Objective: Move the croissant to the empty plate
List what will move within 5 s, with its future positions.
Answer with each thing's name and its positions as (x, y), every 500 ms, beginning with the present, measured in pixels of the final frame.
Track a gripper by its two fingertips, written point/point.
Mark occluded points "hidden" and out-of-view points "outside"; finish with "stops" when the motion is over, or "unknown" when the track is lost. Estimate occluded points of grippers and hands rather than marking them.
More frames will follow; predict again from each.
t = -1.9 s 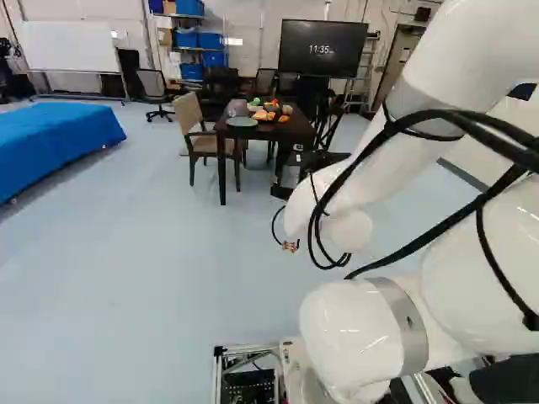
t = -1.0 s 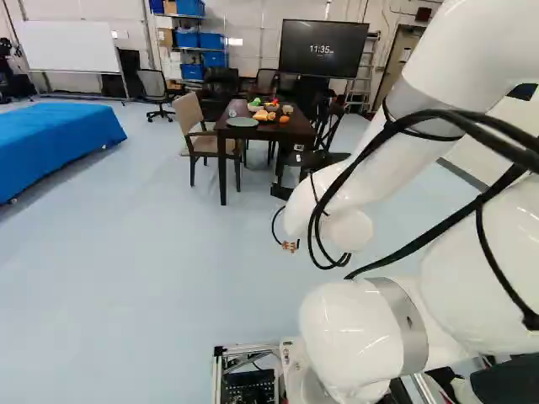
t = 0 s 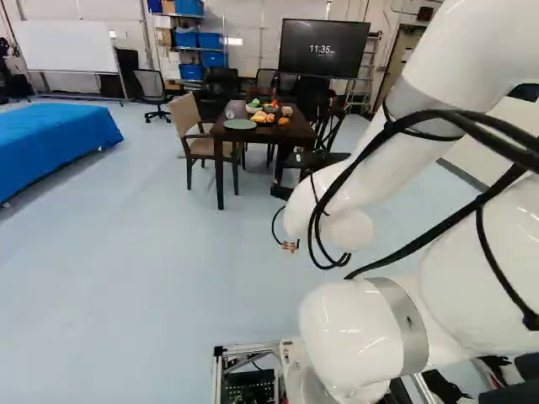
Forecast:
golden croissant: (283, 121) (282, 122) (282, 125) (282, 126) (282, 129) (282, 132) (283, 134) (283, 137) (284, 140) (284, 143) (285, 147)

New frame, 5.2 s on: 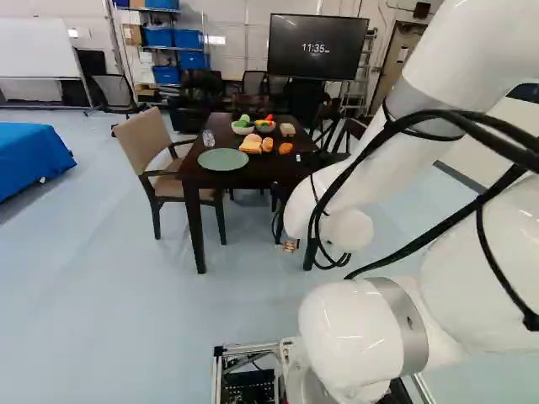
golden croissant: (286, 148) (287, 153) (288, 157) (289, 162) (291, 167) (293, 172) (294, 176) stops
robot's right gripper: (278, 185)/(315, 185) (278, 185)/(315, 185) (278, 185)/(315, 185) (278, 185)/(315, 185) (278, 185)/(315, 185) (278, 185)/(315, 185) (278, 185)/(315, 185) (278, 185)/(315, 185) (278, 185)/(314, 185) (277, 171)/(312, 171) (277, 161)/(311, 161)

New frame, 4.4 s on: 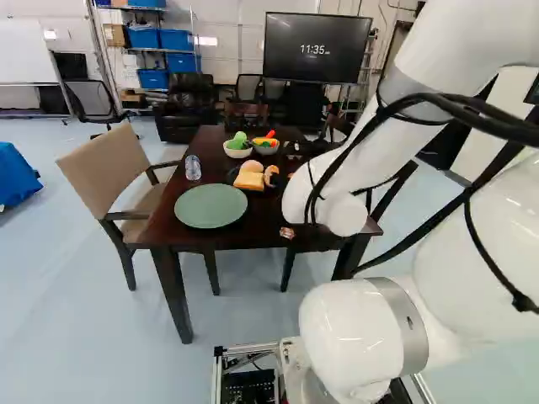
robot's right gripper: (277, 175)/(313, 174) (277, 162)/(311, 163) (278, 159)/(311, 160) (279, 158)/(310, 160) (278, 157)/(309, 159) (278, 156)/(309, 161) (280, 155)/(310, 163) (281, 157)/(310, 168) (282, 161)/(310, 174) stops

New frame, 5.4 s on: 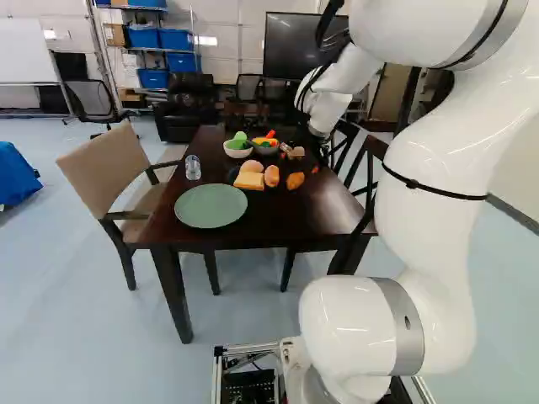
robot's right gripper: (285, 159)/(313, 172) (287, 158)/(314, 172) (286, 162)/(314, 175) (286, 165)/(313, 179) (287, 165)/(314, 179) (288, 169)/(315, 182) (288, 169)/(315, 182) (289, 170)/(313, 182) (291, 173)/(309, 182) stops

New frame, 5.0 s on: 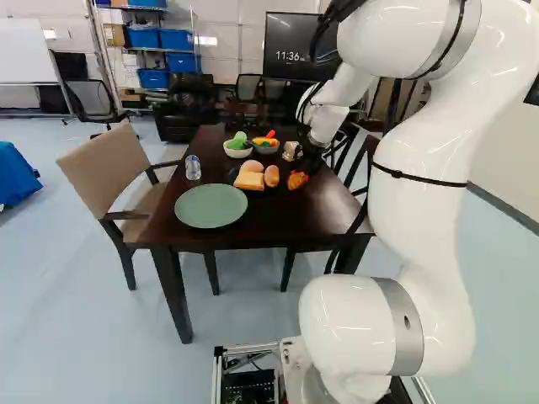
golden croissant: (296, 180) (297, 175) (297, 171) (291, 164) (284, 156) (274, 154) (262, 154) (248, 155) (236, 156) (222, 157) (210, 157)
robot's right gripper: (294, 175)/(305, 181) (295, 171)/(306, 177) (296, 164)/(308, 169) (294, 156)/(306, 162) (283, 149)/(295, 154) (271, 149)/(283, 154) (258, 149)/(271, 154) (245, 149)/(259, 153) (232, 149)/(246, 153) (219, 149)/(233, 153) (205, 150)/(220, 154)

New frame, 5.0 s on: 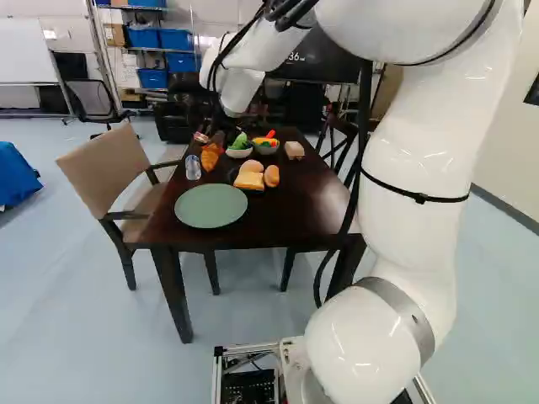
golden croissant: (210, 157) (199, 162) (196, 169) (199, 174) (206, 177) (208, 180) (208, 187) (210, 196) (211, 202) stops
robot's right gripper: (205, 150)/(220, 154) (193, 155)/(209, 158) (189, 161)/(206, 164) (194, 167)/(212, 170) (202, 169)/(219, 171) (202, 170)/(219, 173) (203, 180)/(220, 182) (204, 189)/(221, 191) (205, 195)/(221, 196) (194, 190)/(233, 194) (193, 182)/(233, 187)

